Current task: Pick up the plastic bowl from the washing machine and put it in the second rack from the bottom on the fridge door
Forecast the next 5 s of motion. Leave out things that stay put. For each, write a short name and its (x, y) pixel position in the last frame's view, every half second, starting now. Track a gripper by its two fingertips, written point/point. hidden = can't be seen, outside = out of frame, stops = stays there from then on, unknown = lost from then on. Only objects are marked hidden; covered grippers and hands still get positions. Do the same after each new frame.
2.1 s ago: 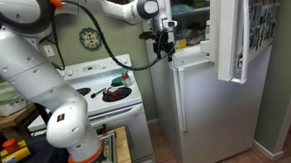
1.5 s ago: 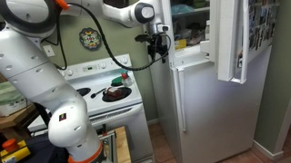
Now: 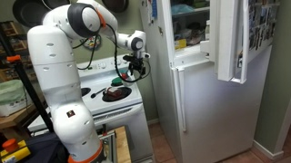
clear plastic bowl with red label: (127, 80) (127, 80) (127, 80) (127, 80) (127, 80) (127, 80) (127, 80) (123, 72) (122, 67) (123, 65) (123, 58)
gripper: (141, 79)/(132, 76) (137, 82)/(129, 79) (136, 82)/(129, 78) (134, 82)/(126, 78) (133, 85)/(126, 81) (131, 85)/(127, 83) (130, 83)/(129, 83) (129, 77)/(128, 77) (127, 69)/(126, 68) (127, 68)/(127, 68) (130, 62)/(129, 62)

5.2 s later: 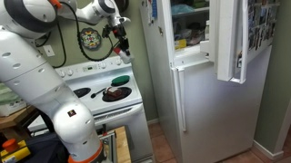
clear plastic bowl with red label: (124, 55) (130, 48) (137, 42) (148, 30) (151, 27) (158, 20) (166, 13) (172, 6) (176, 3) (178, 0) hidden
gripper: (129, 55)/(129, 56) (130, 46)/(130, 46) (137, 41)/(137, 42) (147, 26)/(148, 27) (149, 24)/(150, 24) (160, 9)/(161, 9) (168, 3)/(169, 3) (170, 3)/(170, 4) outside outside outside

